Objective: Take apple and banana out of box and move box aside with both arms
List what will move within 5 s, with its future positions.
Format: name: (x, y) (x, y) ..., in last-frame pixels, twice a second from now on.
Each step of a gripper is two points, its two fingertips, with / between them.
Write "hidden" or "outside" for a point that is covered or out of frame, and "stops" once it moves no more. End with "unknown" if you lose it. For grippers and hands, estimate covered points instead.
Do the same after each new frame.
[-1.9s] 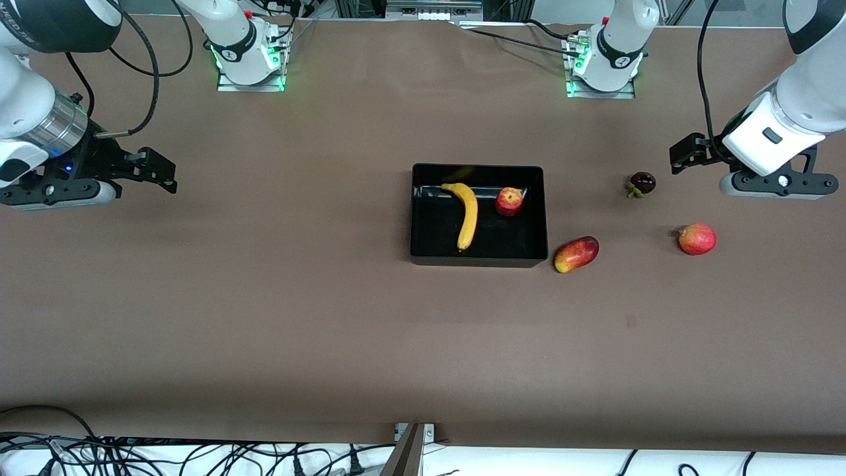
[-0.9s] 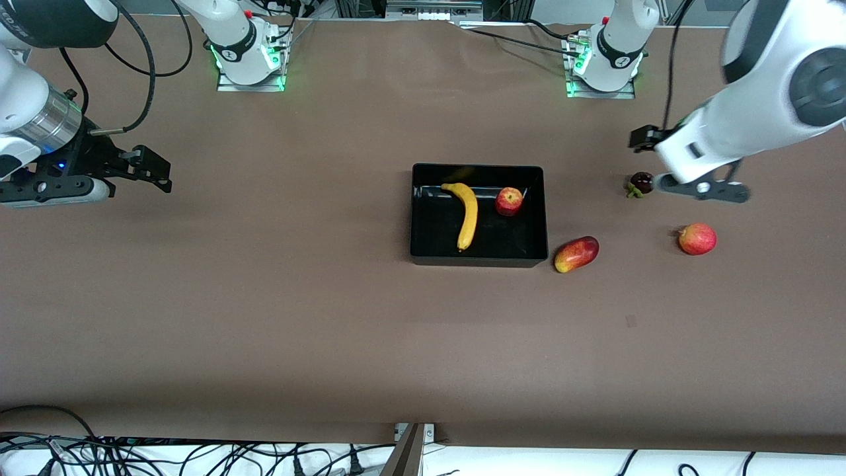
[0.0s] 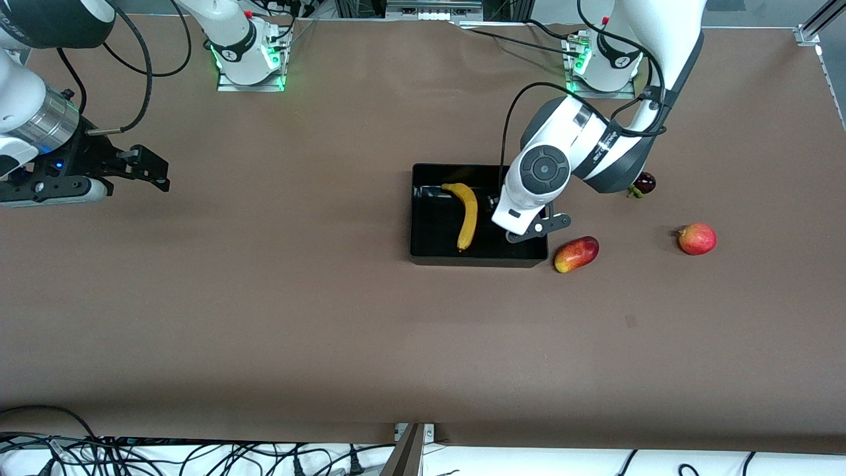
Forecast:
red apple: hidden hidden hidden hidden (592, 213) (619, 214) (613, 211) stops
robot's left gripper: (497, 204)/(534, 192) (500, 209)/(532, 194) (493, 213)/(522, 200) (505, 212)/(529, 200) (580, 222)/(610, 217) (604, 218)/(630, 218) (596, 214)/(630, 216) (569, 195)/(609, 205) (449, 203)/(485, 206) (443, 218)/(477, 218) (444, 217)/(462, 216)

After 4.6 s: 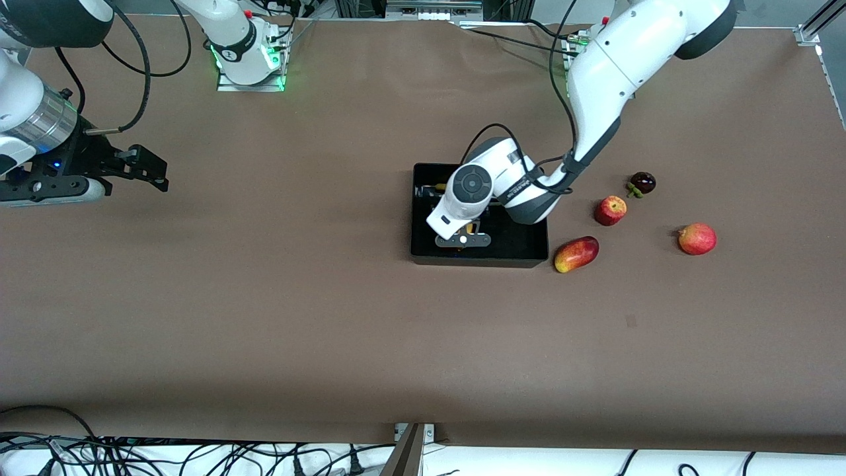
yellow banana: (464, 214) (473, 217) (482, 219) (535, 225) (623, 237) (646, 251) stops
robot's left gripper: (440, 217)/(473, 216) (447, 218)/(461, 218) (461, 227)/(476, 225) (529, 226)/(545, 226) (631, 241)/(646, 247) (638, 261)/(650, 268) (637, 259)/(664, 276) (656, 235)/(695, 258) (694, 200)/(743, 223) (717, 187)/(769, 195) (703, 192)/(755, 192)
robot's right gripper: (112, 192)/(164, 188) (112, 192)/(164, 188) (112, 192)/(164, 188) (112, 192)/(164, 188) (123, 196)/(174, 191) (160, 201)/(210, 192) (179, 196)/(226, 186) (311, 208)/(353, 203) (392, 213)/(428, 210) (404, 216)/(427, 213) (409, 221)/(411, 221)

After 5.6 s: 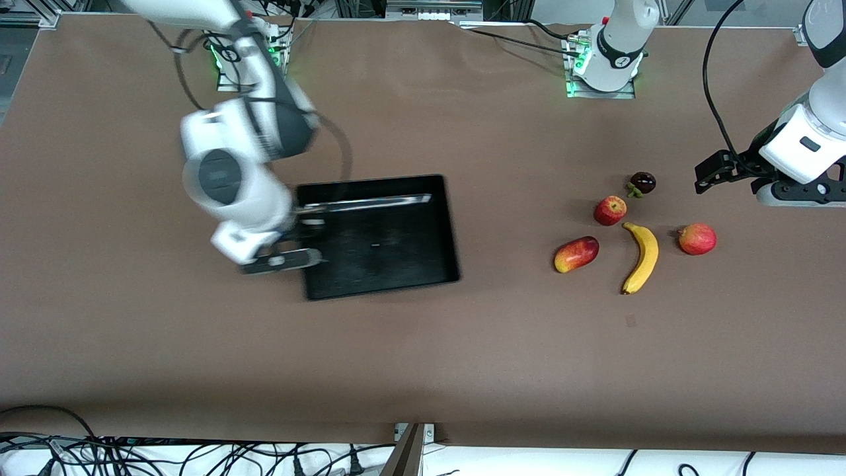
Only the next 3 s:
black box: (378, 237) (266, 242) (254, 241) stops
robot's right gripper: (300, 237)/(303, 237) (190, 243)/(193, 242) (185, 242)/(187, 242) (191, 233)/(197, 233) (158, 238)/(190, 232) (114, 199)/(162, 191) (102, 171)/(151, 162)

